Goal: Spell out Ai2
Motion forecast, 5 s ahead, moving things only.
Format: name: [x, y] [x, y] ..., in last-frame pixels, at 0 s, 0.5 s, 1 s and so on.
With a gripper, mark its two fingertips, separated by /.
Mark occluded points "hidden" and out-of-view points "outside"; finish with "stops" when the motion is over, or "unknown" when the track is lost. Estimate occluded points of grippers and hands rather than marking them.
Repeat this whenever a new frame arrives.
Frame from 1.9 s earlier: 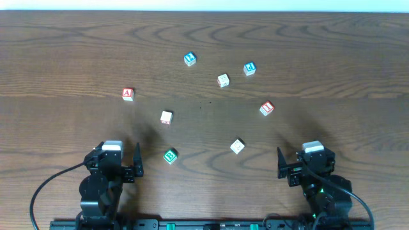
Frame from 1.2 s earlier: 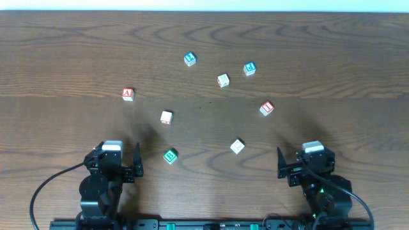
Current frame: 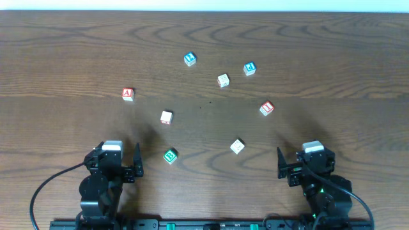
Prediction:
robot's right gripper: [279, 149]/[313, 141] [279, 149]/[313, 141] [270, 147]/[295, 145] [298, 122]/[320, 123] [307, 74]/[335, 78] [277, 67]/[305, 61] [251, 105]/[274, 90] [261, 111]/[282, 97] [260, 117]/[279, 105] [263, 114]/[274, 106] [262, 113]/[268, 109]

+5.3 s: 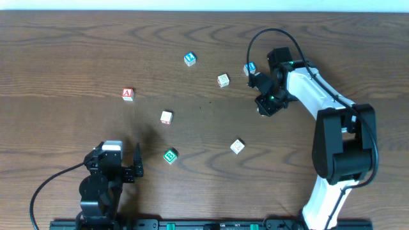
red letter I block: [264, 108] [258, 106] hidden hidden hidden hidden hidden [212, 99] stops
robot's left gripper: [104, 143]/[136, 145] [104, 143]/[136, 145] [104, 143]/[136, 145] [104, 143]/[136, 145] [104, 143]/[136, 145] [104, 143]/[136, 145] [104, 143]/[136, 145] [104, 143]/[136, 145] [104, 143]/[137, 145] [123, 137]/[151, 141] [117, 89]/[149, 91]
robot's right gripper: [262, 113]/[267, 109] [232, 88]/[239, 86] [201, 99]/[209, 98] [207, 102]/[214, 102] [209, 103]/[217, 103] [208, 102]/[216, 102] [203, 102]/[220, 102] [194, 49]/[224, 45] [210, 47]/[249, 36] [218, 70]/[254, 51] [242, 32]/[280, 19]

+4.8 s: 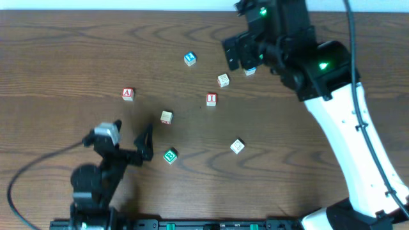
robot's left gripper: [119, 121]/[149, 125] [129, 48]/[158, 50] [186, 44]/[211, 48] [181, 55]/[205, 45] [183, 56]/[206, 43] [181, 68]/[203, 55] [184, 66]/[199, 57] [181, 66]/[193, 57] [184, 65]/[192, 59] [184, 66]/[191, 61] [181, 56]/[188, 54]
robot's right gripper: [225, 43]/[263, 27] [264, 24]/[303, 17] [286, 19]/[327, 17] [295, 23]/[335, 23] [294, 26]/[334, 25] [294, 27]/[334, 26] [293, 27]/[333, 27] [293, 30]/[333, 30] [293, 30]/[333, 30] [293, 30]/[333, 30] [291, 23]/[331, 22]

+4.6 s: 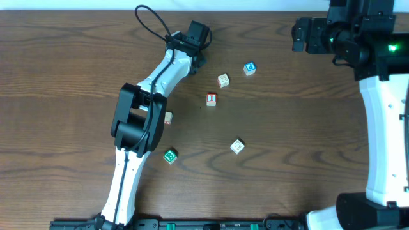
robot's left gripper: [184, 66]/[191, 61] [183, 53]/[190, 51] [216, 82]/[223, 83] [218, 98]/[225, 100] [216, 98]/[224, 99] [222, 98]/[230, 99] [222, 100]/[229, 100] [221, 101]/[230, 102] [220, 100]/[231, 100] [220, 55]/[234, 55] [161, 46]/[162, 46]
robot's right gripper: [293, 30]/[333, 30] [292, 21]/[331, 20] [311, 14]/[351, 16] [311, 21]/[351, 22] [323, 21]/[363, 23] [321, 21]/[362, 23] [321, 21]/[362, 23] [322, 21]/[362, 23] [321, 21]/[362, 23] [320, 19]/[360, 21] [319, 20]/[358, 21]

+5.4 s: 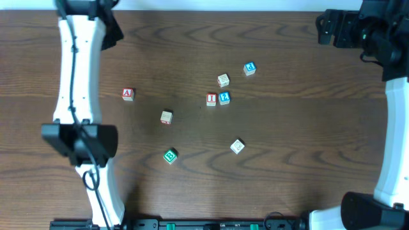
robot's left gripper: [95, 47]/[100, 45] [105, 88]/[122, 84] [113, 98]/[136, 92] [113, 97]/[140, 92] [114, 92]/[139, 94] [116, 91]/[137, 93] [117, 92]/[136, 95] [121, 92]/[138, 95] [124, 94]/[137, 96] [124, 96]/[134, 97] [125, 96]/[132, 97]
robot's right gripper: [317, 20]/[356, 20] [290, 47]/[317, 46] [254, 73]/[254, 73] [251, 73]/[251, 73] [247, 77]/[247, 77] [246, 84]/[246, 84] stops

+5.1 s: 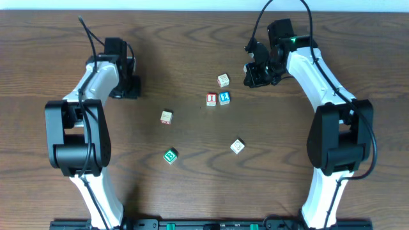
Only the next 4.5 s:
robot's left gripper: [126, 93]/[134, 93] [175, 74]/[182, 74] [195, 93]/[203, 92] [195, 99]/[202, 98] [194, 101]/[201, 101] [192, 101]/[203, 101] [187, 88]/[200, 87] [176, 73]/[177, 73] [186, 92]/[186, 92] [189, 98]/[189, 97]
robot's right gripper: [246, 83]/[246, 83] [252, 84]/[252, 84] [264, 81]/[264, 81] [266, 84]/[266, 84] [263, 85]/[263, 85] [263, 85]/[263, 85] [263, 86]/[263, 86] [244, 89]/[244, 89] [238, 97]/[238, 97] [233, 99]/[233, 99]

